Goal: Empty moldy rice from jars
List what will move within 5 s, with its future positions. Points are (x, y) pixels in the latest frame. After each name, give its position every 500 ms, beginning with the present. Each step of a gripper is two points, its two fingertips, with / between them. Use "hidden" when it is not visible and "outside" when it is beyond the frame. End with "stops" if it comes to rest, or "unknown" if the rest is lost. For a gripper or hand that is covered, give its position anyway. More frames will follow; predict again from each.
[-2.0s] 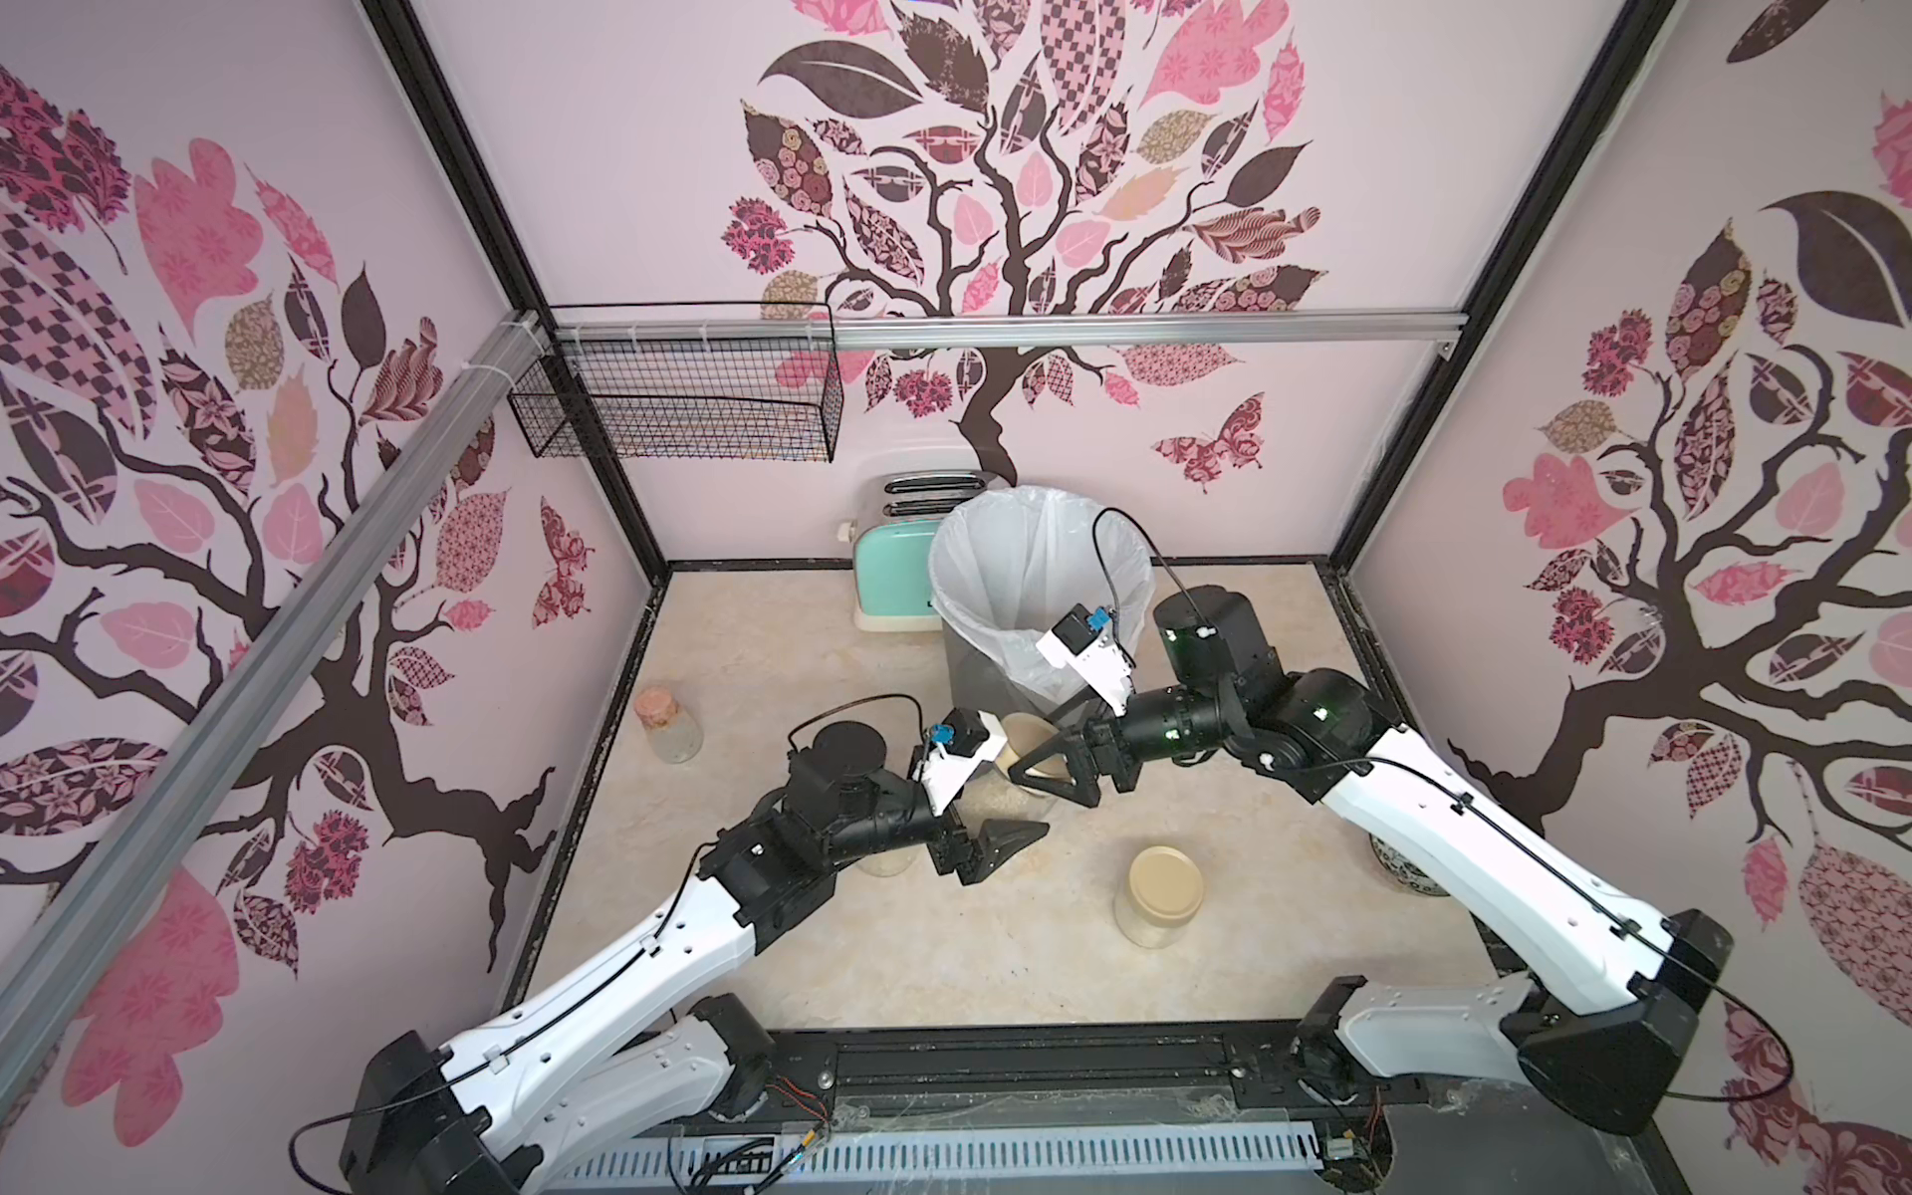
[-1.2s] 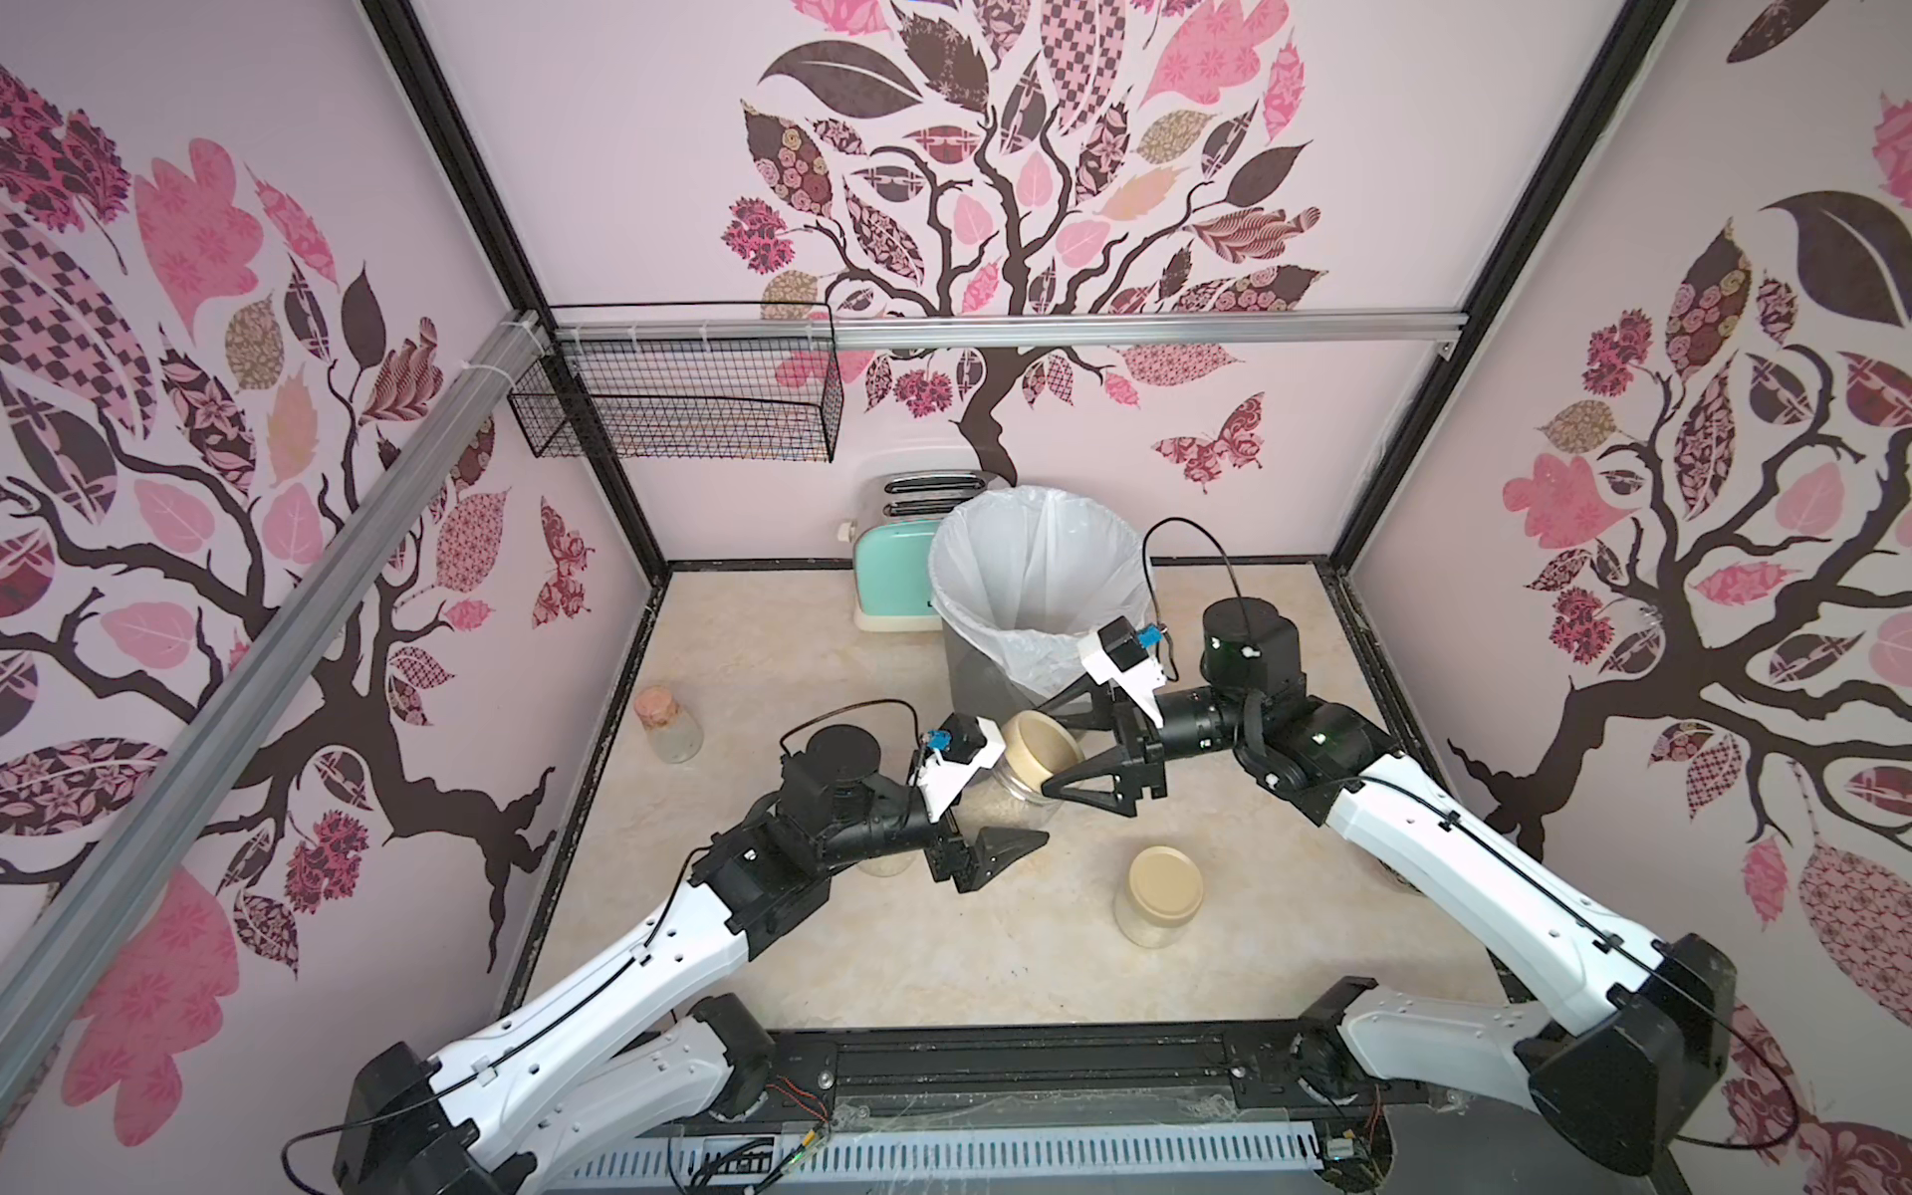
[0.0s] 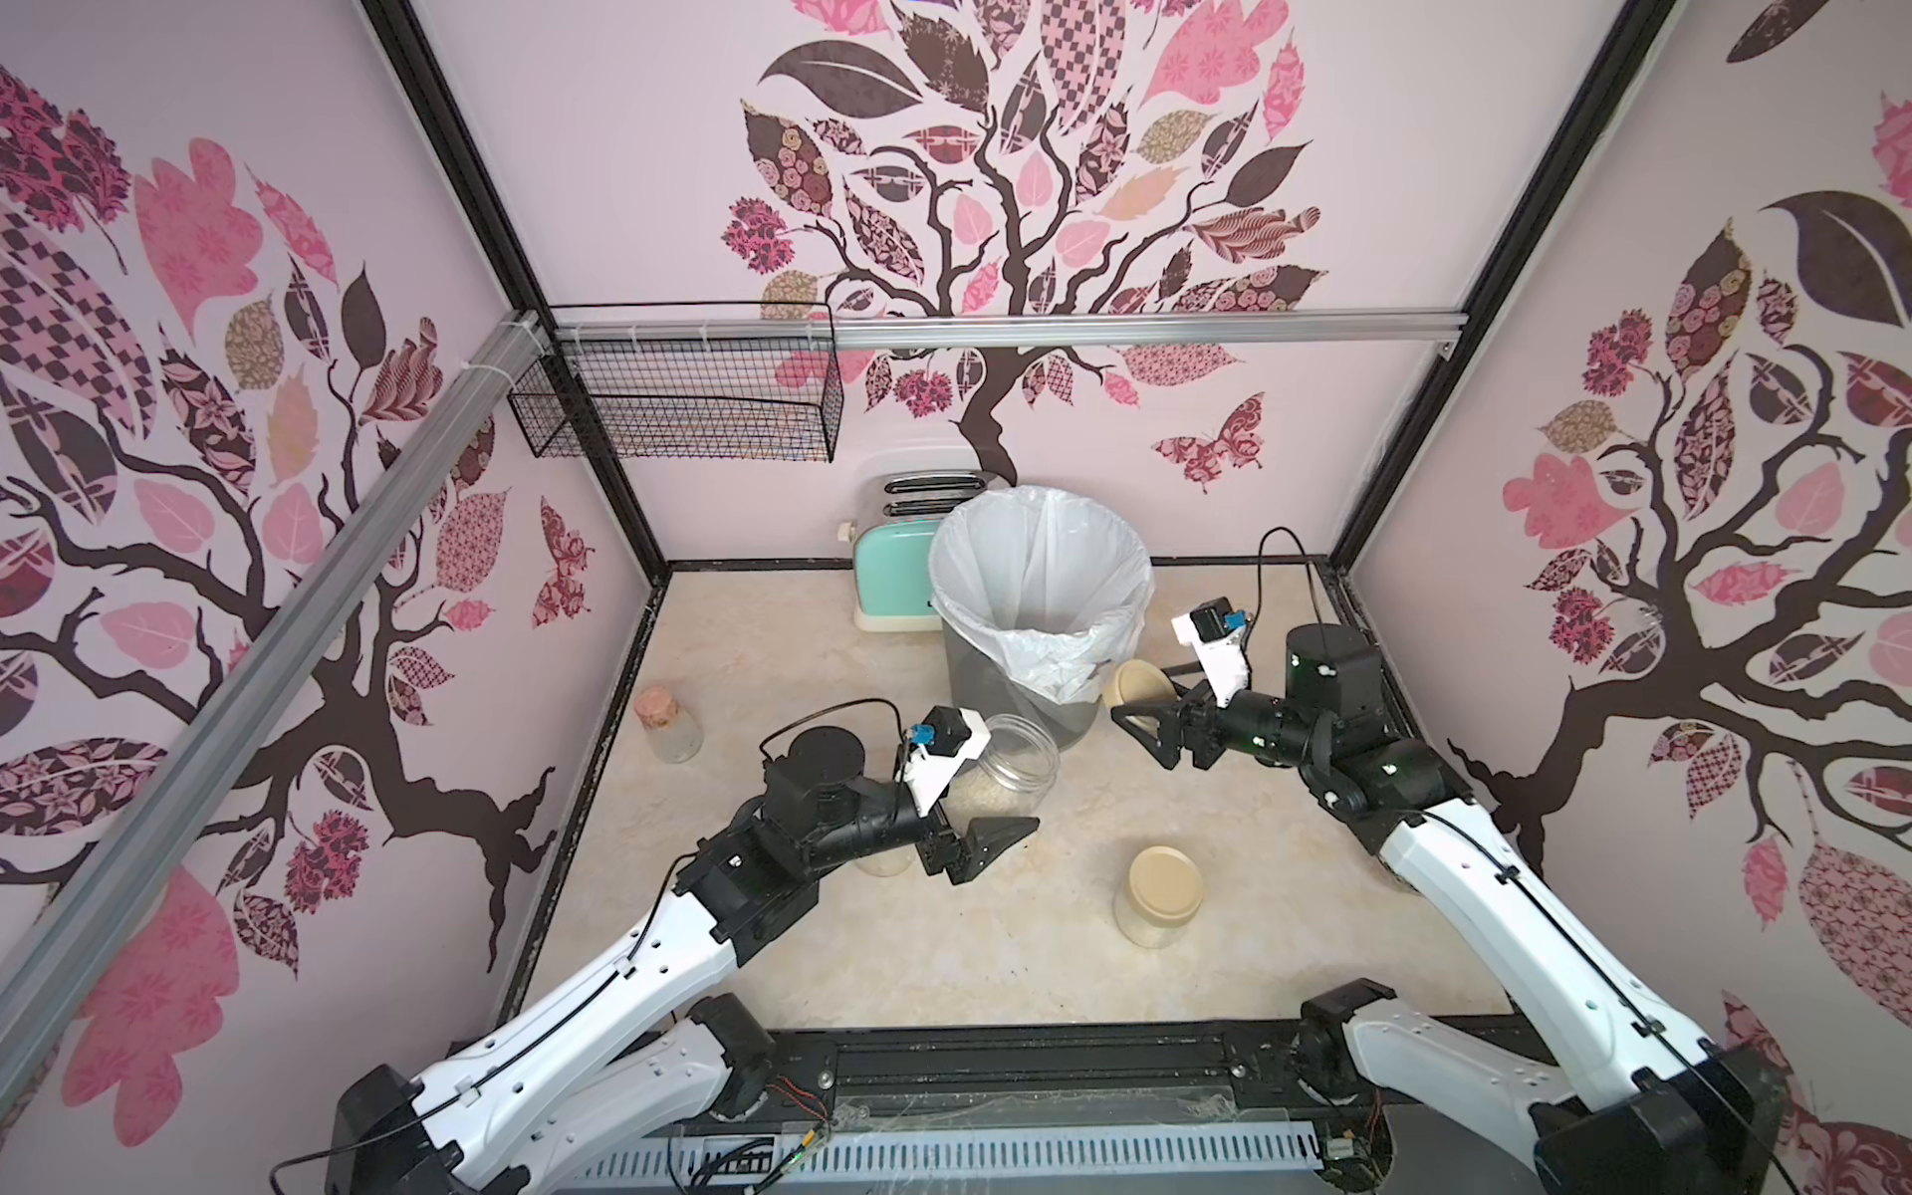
clear glass jar with rice: (1001, 774) (1001, 771) (1001, 768) (1001, 767) (1000, 758) (996, 704) (998, 626) (1004, 557) stops
beige jar lid: (1138, 693) (1174, 726) (1181, 756) stops
robot's left gripper: (1001, 754)/(1037, 822) (999, 754)/(1035, 822) (999, 753)/(1035, 821) (998, 752)/(1034, 819) (997, 750)/(1034, 816) (994, 697)/(1034, 760) (981, 559)/(1023, 615) (994, 536)/(1031, 585) (1008, 528)/(1041, 576) (1010, 536)/(1042, 584) (1014, 545)/(1042, 595)
robot's right gripper: (1115, 711)/(1156, 677) (1149, 728)/(1204, 723) (1156, 754)/(1214, 764) (1150, 760)/(1215, 774) (1168, 667)/(1236, 677) (1164, 615)/(1223, 607) (1144, 581)/(1183, 564) (1106, 516)/(1122, 503) (1034, 510)/(1055, 491) (1037, 550)/(1058, 530) (1029, 559)/(1045, 539)

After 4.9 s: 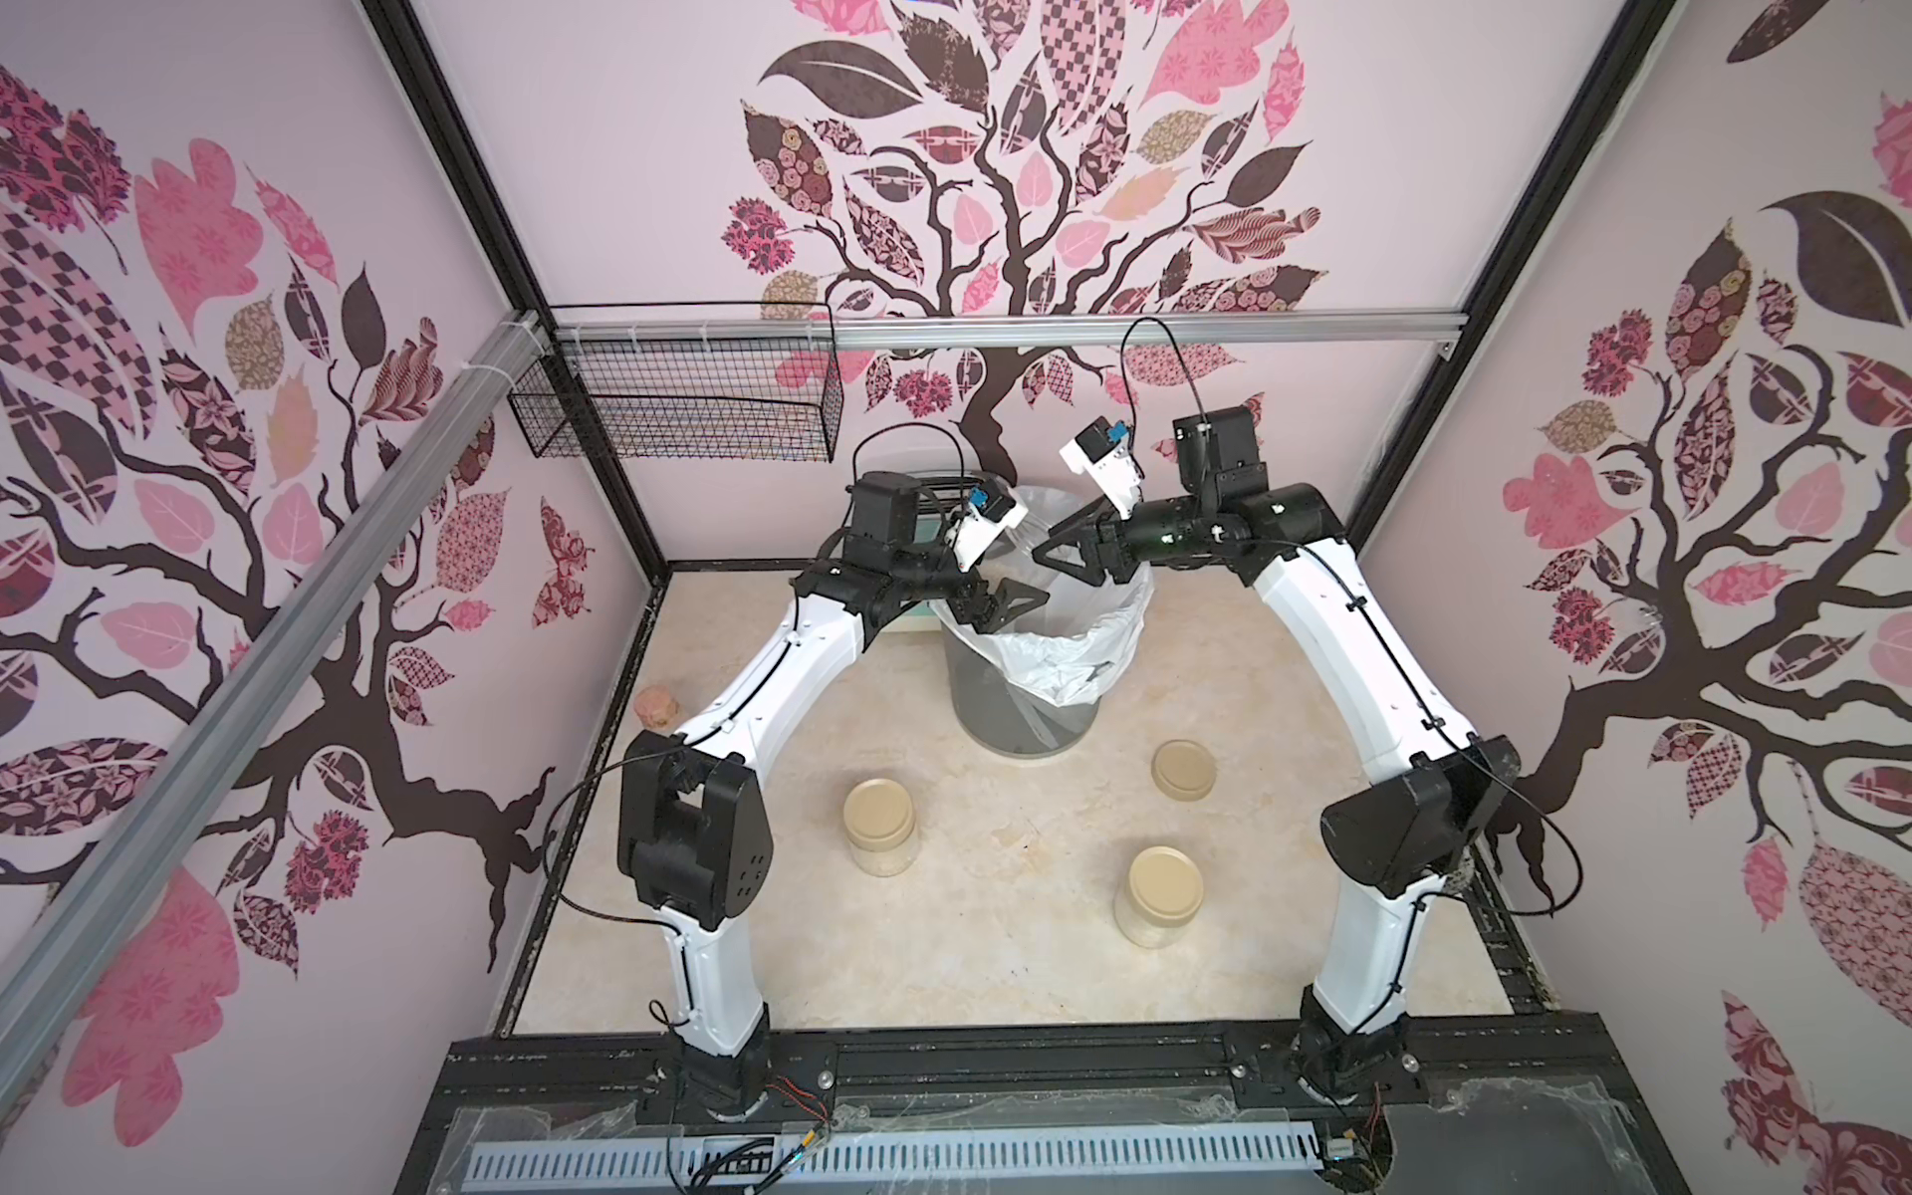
clear glass jar with rice: (1019, 559) (1019, 559) (1019, 559) (1022, 556) (1030, 551) (1038, 546) (1043, 508) stops
robot's left gripper: (1013, 542)/(1043, 591) (1018, 547)/(1042, 599) (1018, 546)/(1040, 600) (1020, 537)/(1039, 596) (1016, 515)/(1041, 583) (999, 499)/(1030, 571) (939, 441)/(997, 504) (888, 441)/(931, 430) (967, 517)/(963, 457) (1026, 530)/(1008, 465) (1047, 522)/(1026, 456)
robot's right gripper: (1032, 556)/(1049, 536) (1026, 563)/(1038, 544) (1017, 567)/(1024, 555) (1018, 564)/(1022, 557) (1015, 563)/(1018, 558) (1034, 565)/(1037, 563) (1053, 497)/(1055, 498) (1071, 483)/(1070, 485) stops

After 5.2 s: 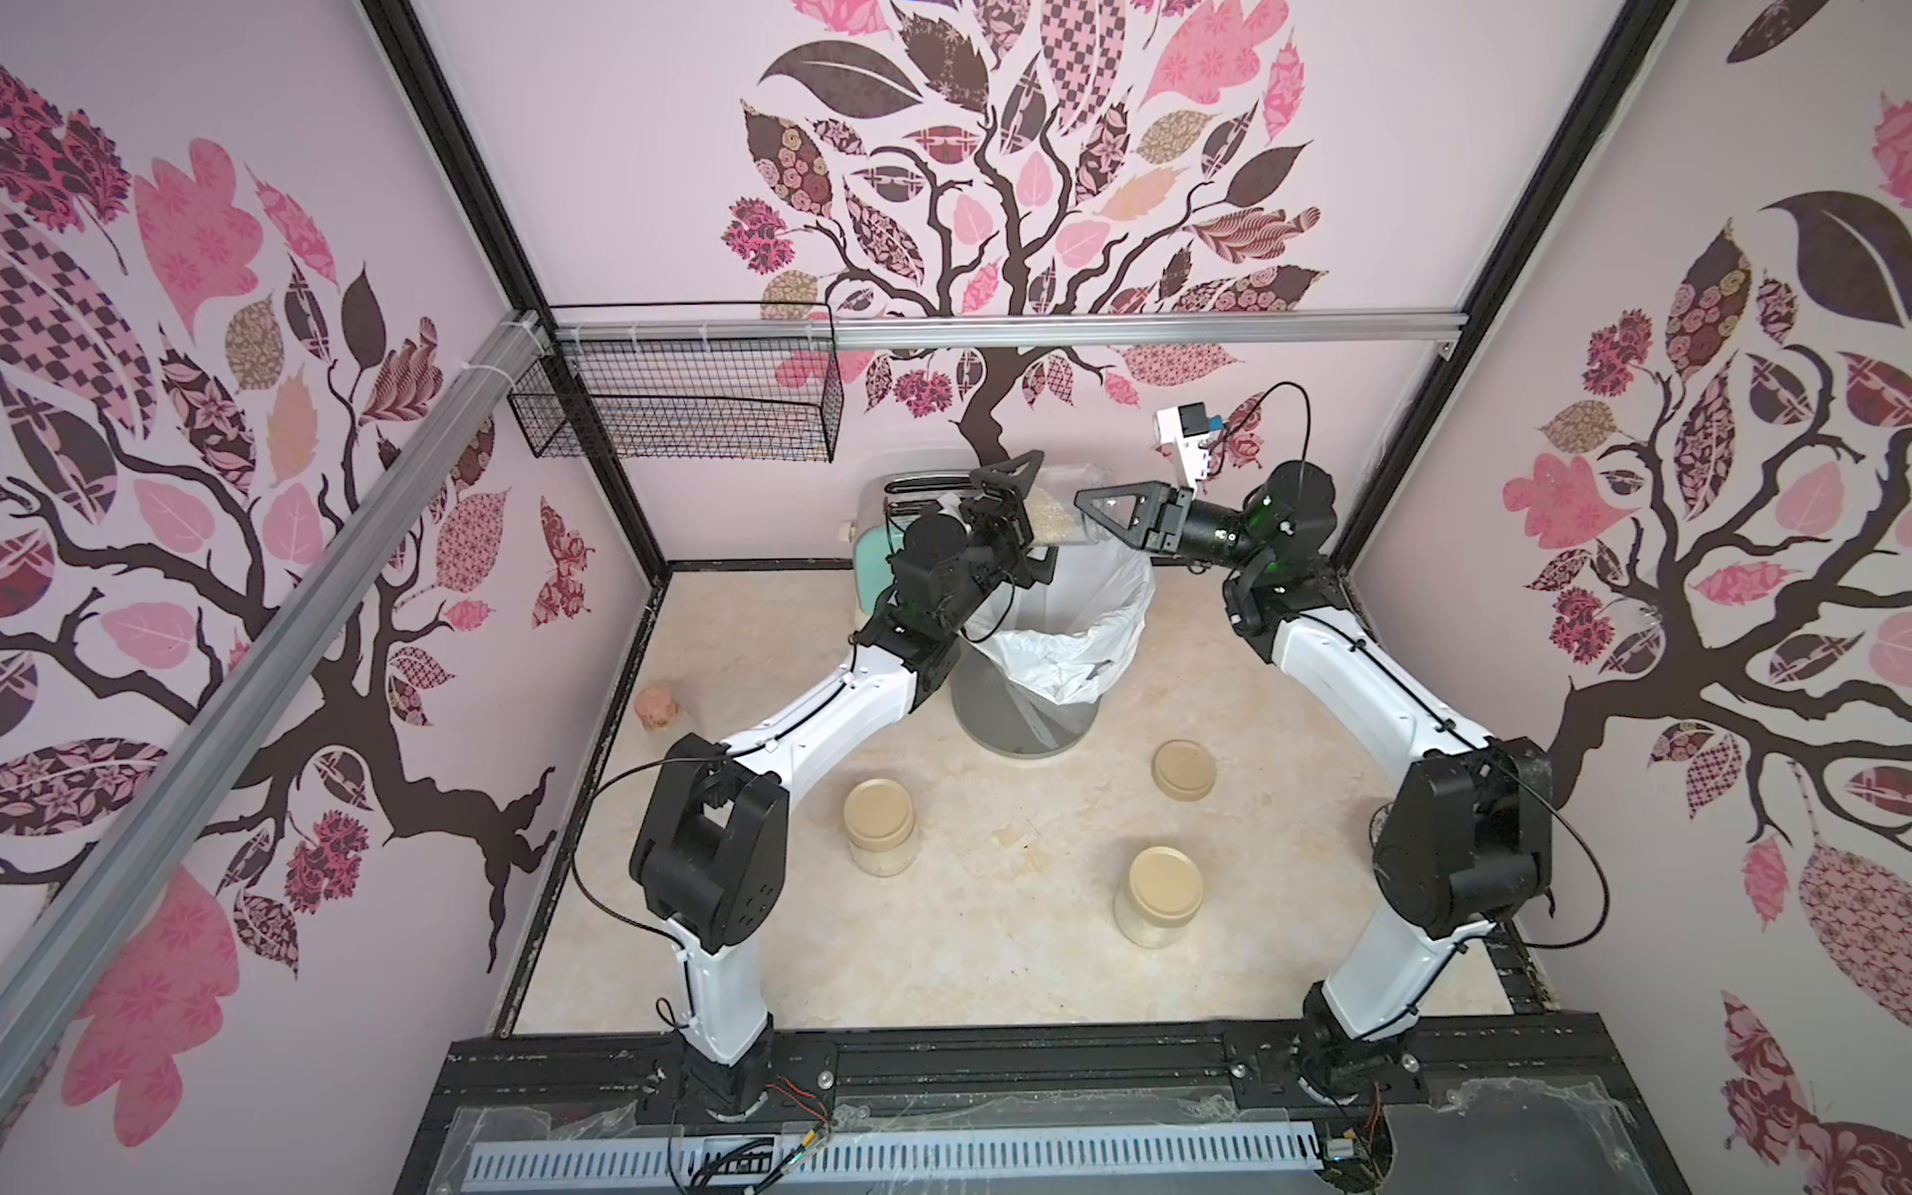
clear glass jar with rice: (1055, 508) (1058, 514) (1049, 526) (1023, 529) (1003, 537) (999, 551) stops
robot's left gripper: (1058, 518)/(1038, 452) (1064, 515)/(1049, 458) (1041, 534)/(1033, 478) (997, 536)/(998, 479) (976, 532)/(994, 478) (968, 536)/(1000, 489) stops
robot's right gripper: (1079, 495)/(1079, 496) (1079, 501)/(1079, 501) (1081, 513)/(1083, 514) (1101, 516)/(1110, 514) (1131, 524)/(1145, 520) (1138, 574)/(1161, 565) (1140, 638)/(1167, 629) (1139, 704)/(1169, 698) (1140, 737)/(1171, 734) (1142, 745)/(1173, 742) (1142, 756)/(1173, 755)

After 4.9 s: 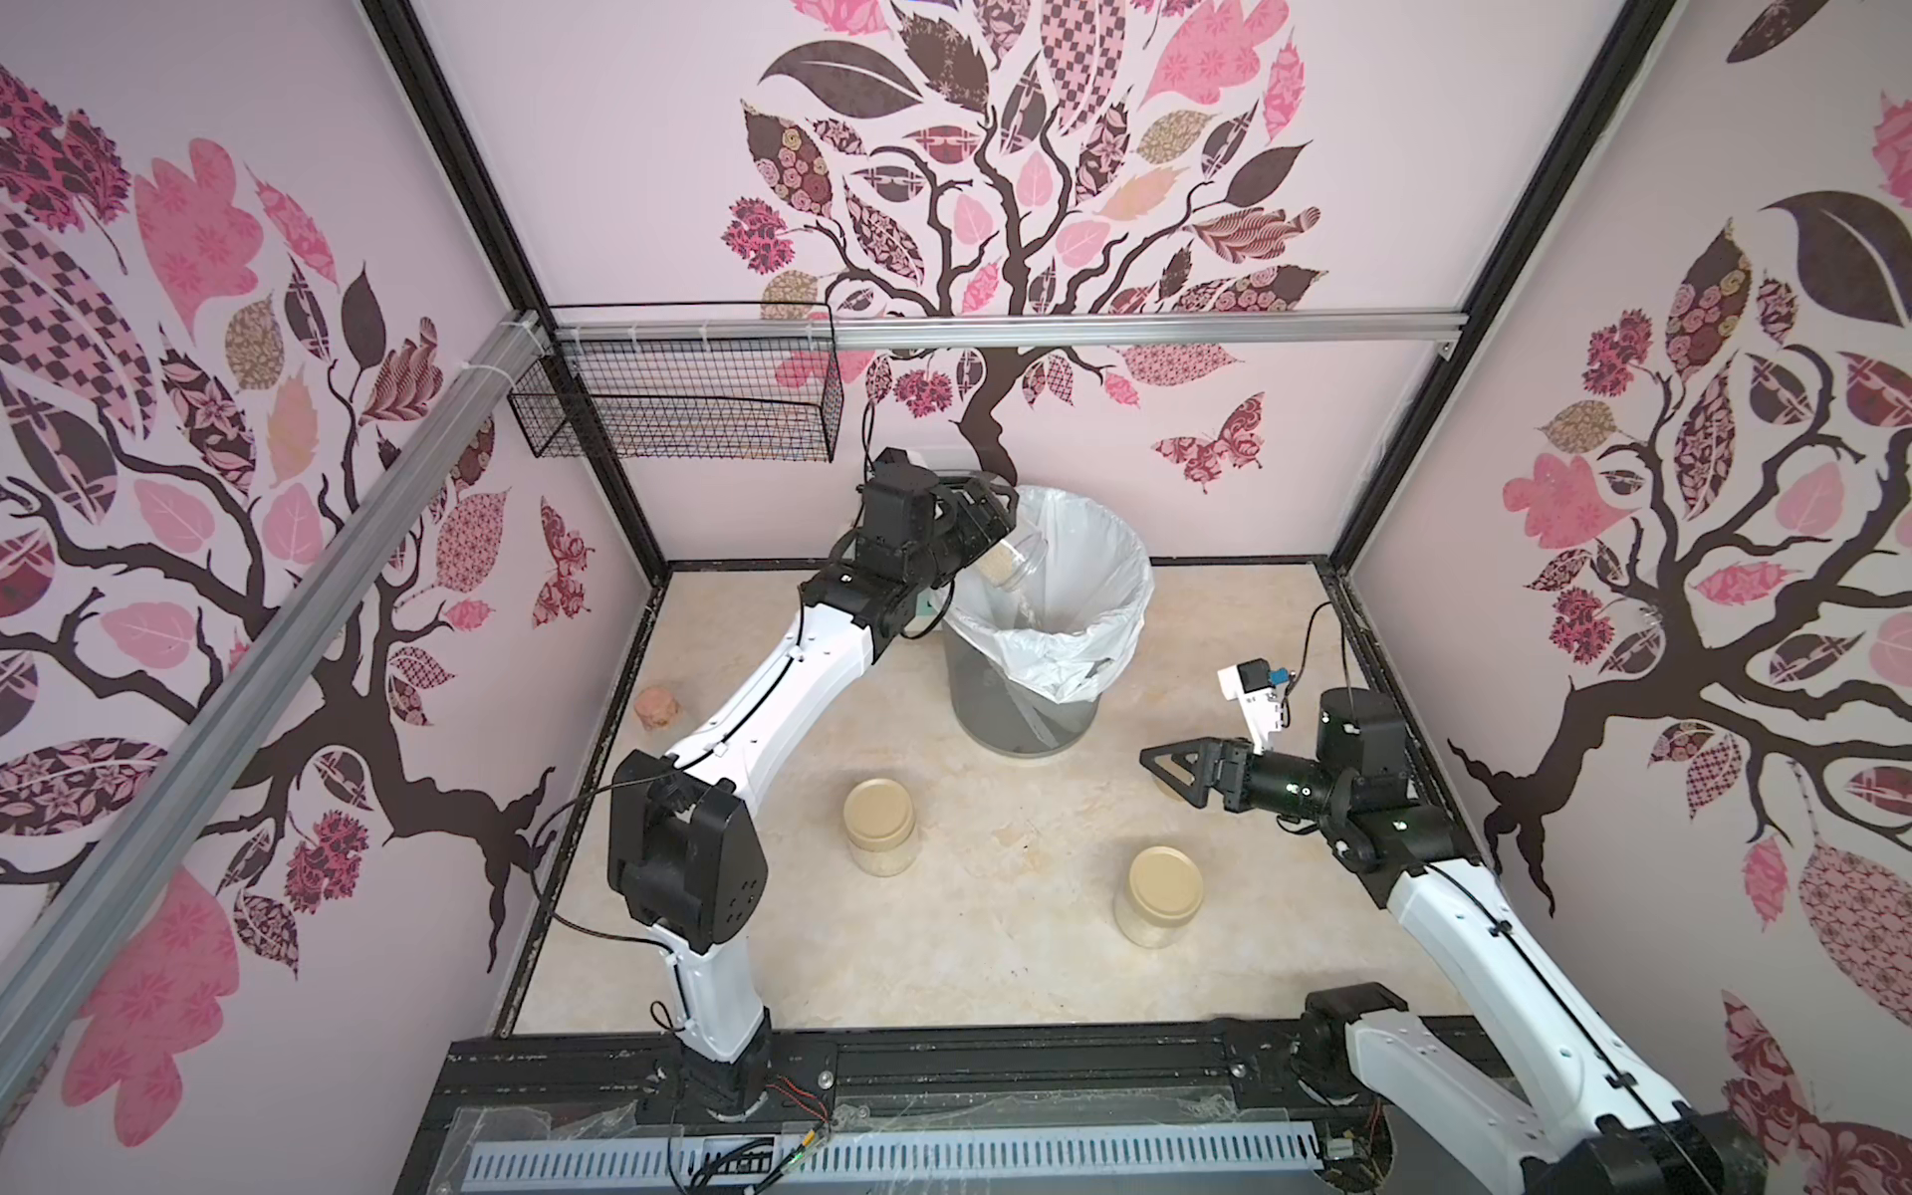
robot's left gripper: (967, 530)/(1009, 492) (951, 520)/(1000, 487) (942, 518)/(996, 492) (951, 490)/(1011, 473) (966, 492)/(1030, 486) (987, 481)/(1053, 494) (1005, 486)/(1069, 516) (1013, 478)/(1073, 519) (1013, 473)/(1073, 517) (1002, 473)/(1067, 505) (994, 477)/(1060, 502)

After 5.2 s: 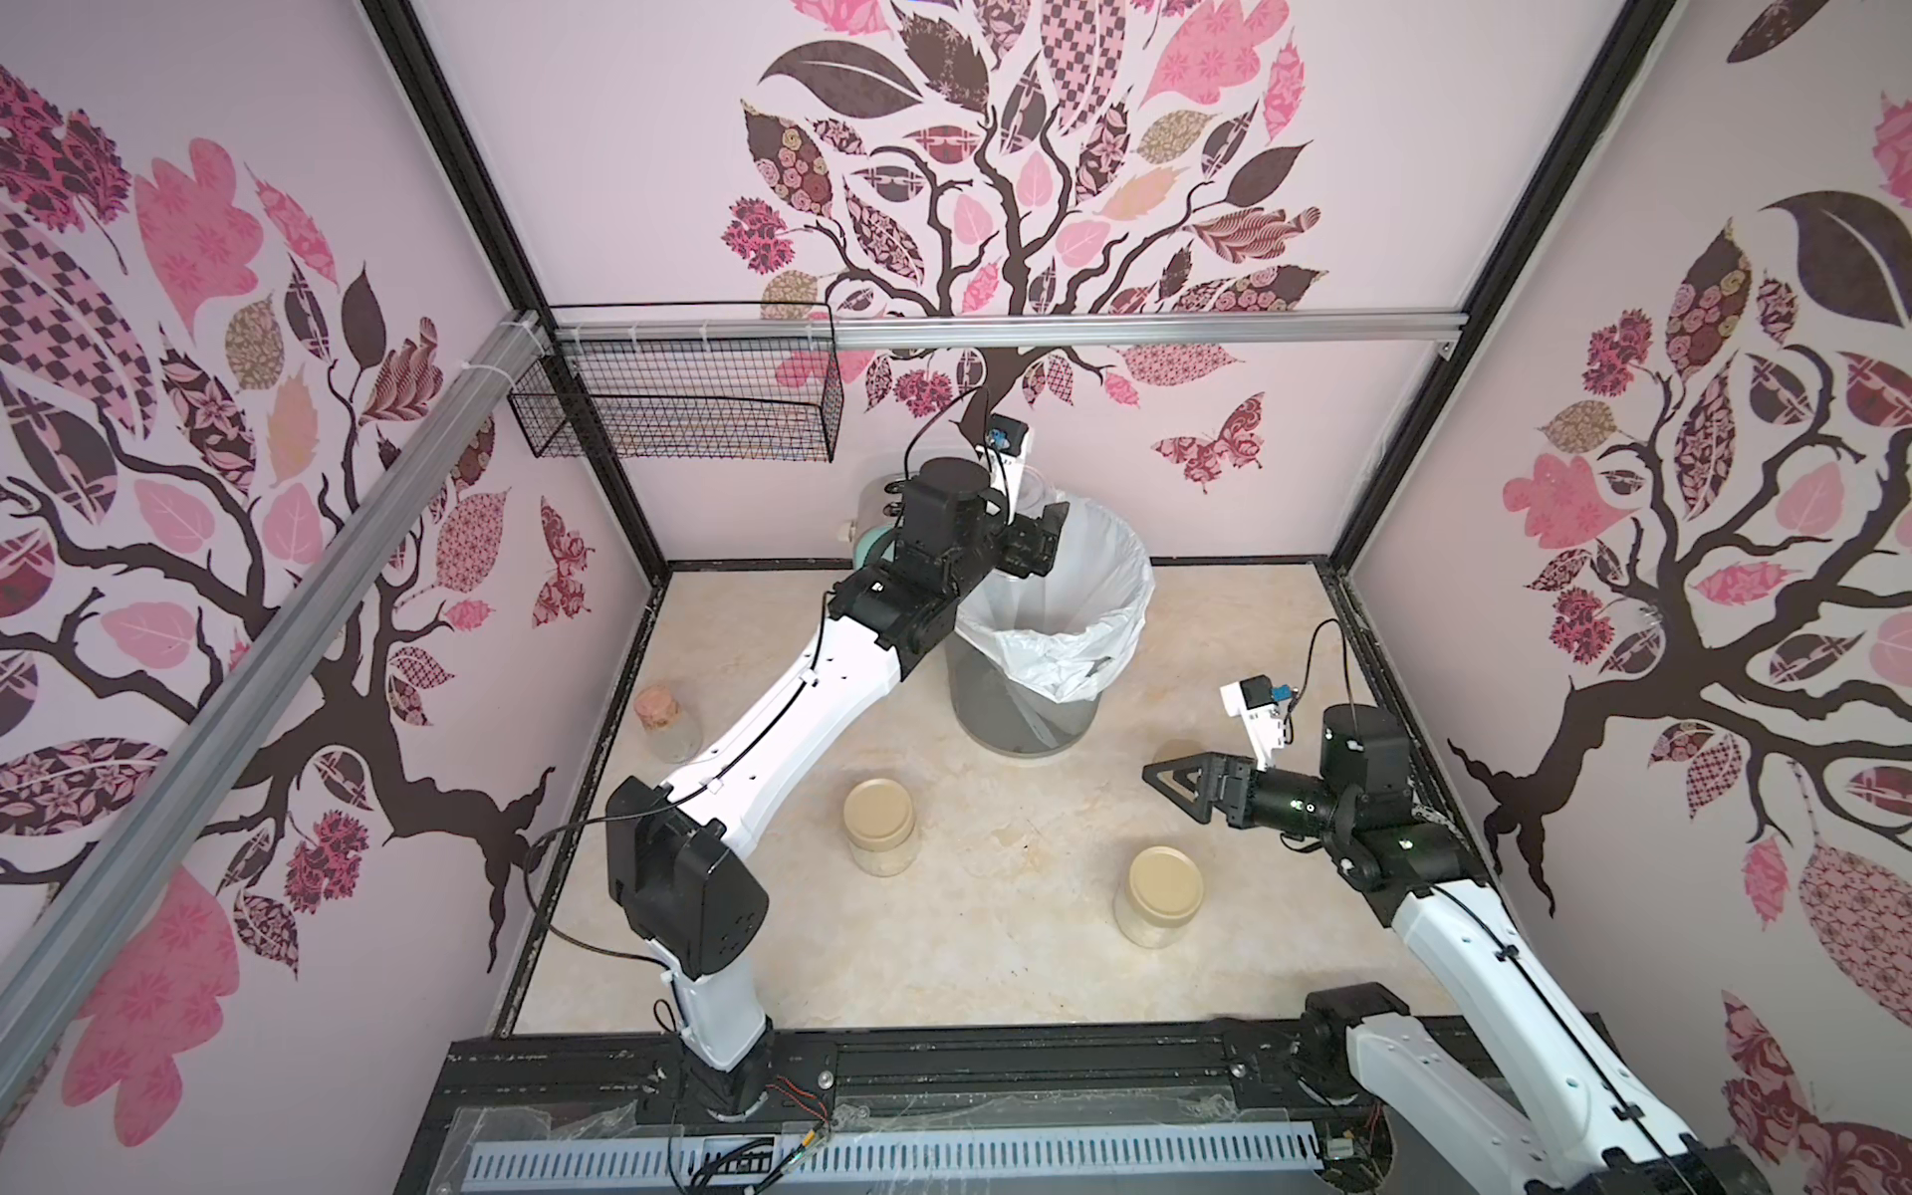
clear glass jar with rice: (1010, 550) (970, 510) (976, 485) (1010, 493) (1053, 522) (1087, 543) (1105, 551) (1116, 553) (1120, 572) (1125, 582) (1138, 581)
robot's left gripper: (991, 478)/(1059, 502) (954, 473)/(1018, 470) (945, 464)/(973, 425) (981, 466)/(985, 418) (1038, 509)/(1048, 463) (1063, 529)/(1076, 485) (1087, 546)/(1101, 502) (1101, 545)/(1110, 502) (1104, 567)/(1112, 523) (1100, 581)/(1111, 537) (1074, 579)/(1089, 530)
robot's right gripper: (1145, 772)/(1174, 774) (1147, 758)/(1176, 758) (1164, 684)/(1180, 671) (1159, 579)/(1164, 567) (1123, 568)/(1128, 558) (1115, 570)/(1121, 561) (1110, 573)/(1114, 567) (1117, 572)/(1119, 569) (1120, 592)/(1121, 589) stops

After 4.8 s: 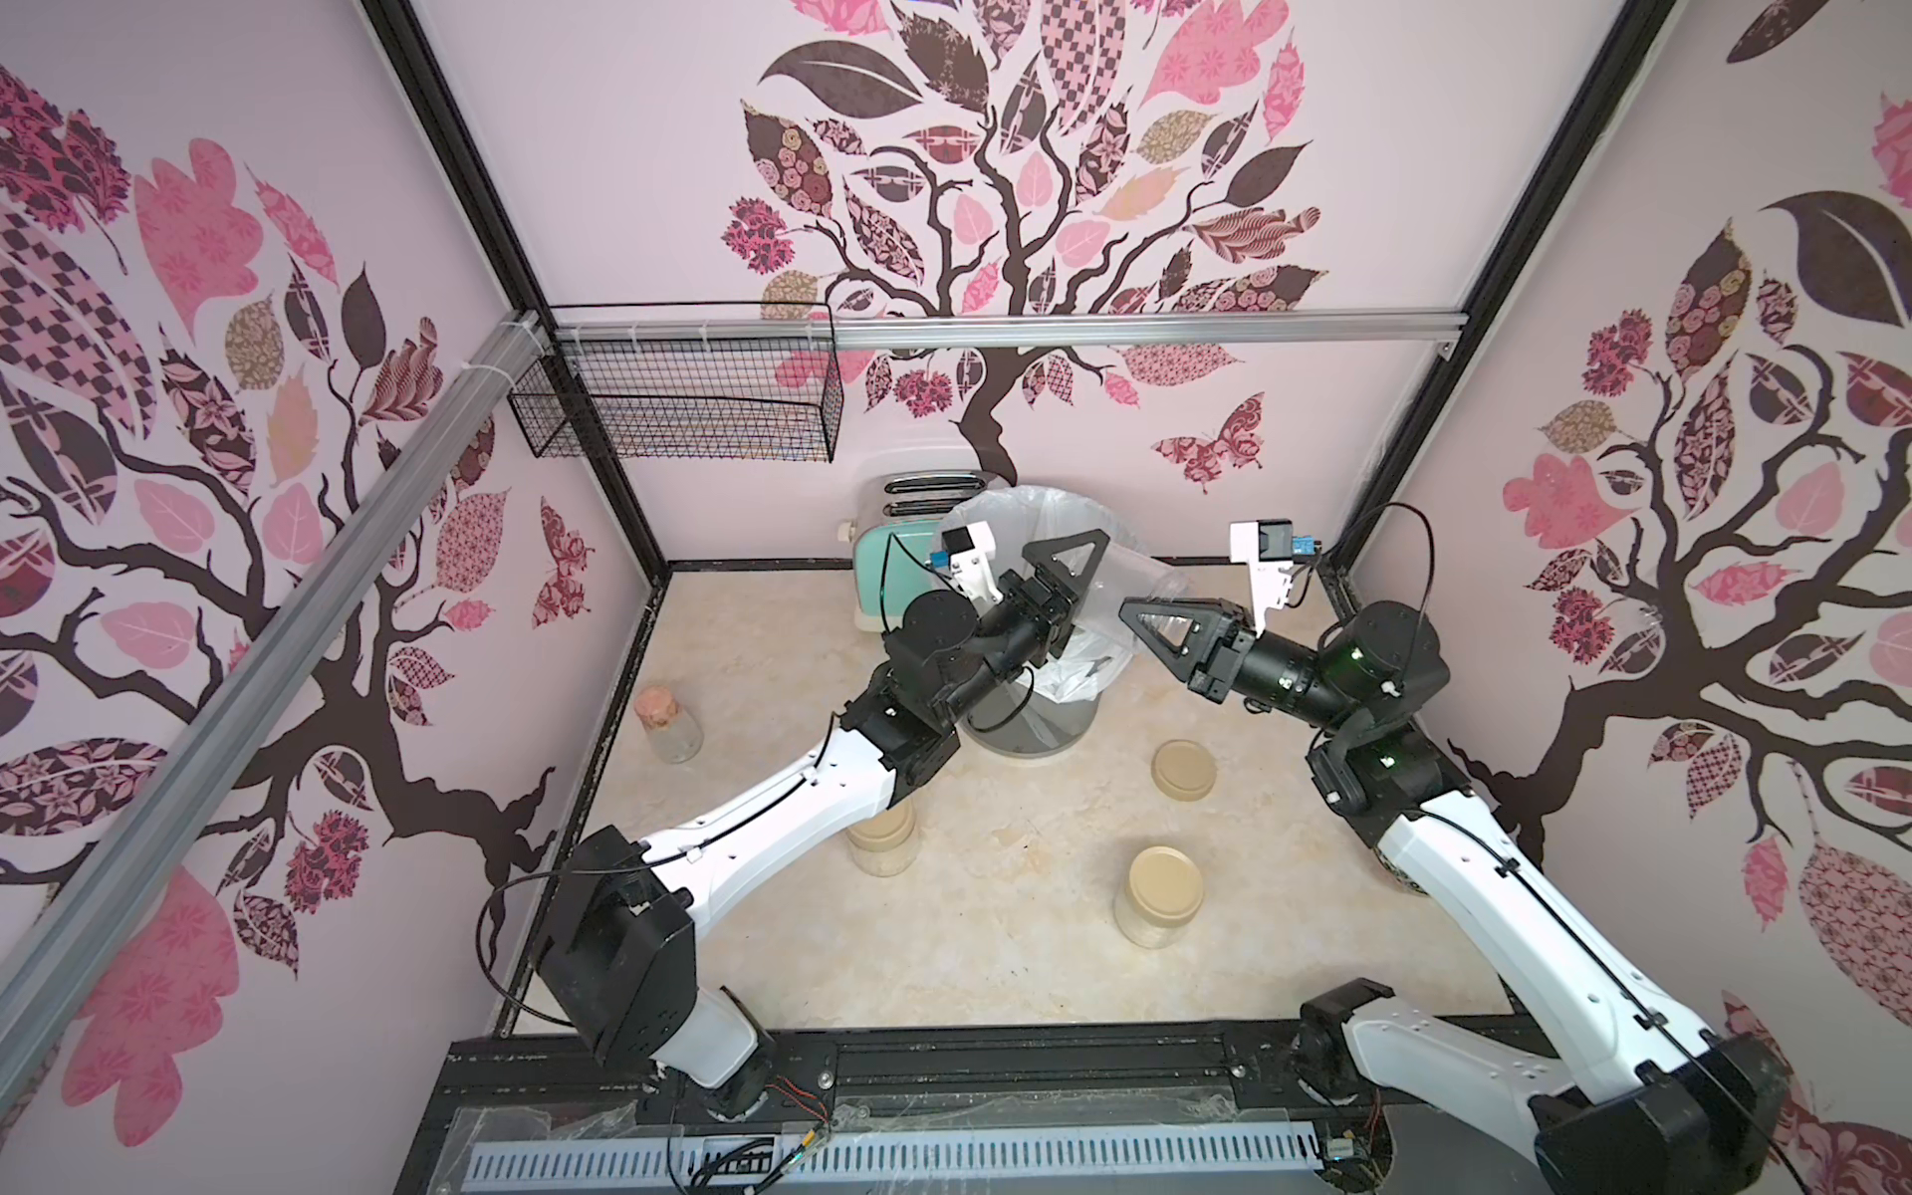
clear glass jar with rice: (1129, 586) (1150, 574) (1246, 595) (1254, 646) (1262, 698) (1267, 729) (1267, 729) (1267, 729) (1267, 729) hidden hidden
robot's left gripper: (1087, 583)/(1103, 536) (1036, 566)/(1052, 519) (919, 597)/(959, 564) (882, 670)/(934, 646) (860, 688)/(914, 665) (858, 700)/(913, 677) (857, 703)/(913, 680) (862, 707)/(919, 686) (864, 720)/(927, 712) (871, 745)/(934, 746) (898, 778)/(961, 788)
robot's right gripper: (1125, 606)/(1127, 603) (1148, 586)/(1151, 584) (1224, 591)/(1232, 592) (1251, 672)/(1261, 676) (1240, 700)/(1249, 704) (1238, 711)/(1247, 716) (1233, 704)/(1255, 715) (1244, 653)/(1294, 676) (1203, 662)/(1278, 679) (1149, 765)/(1226, 769) (1127, 823)/(1205, 818)

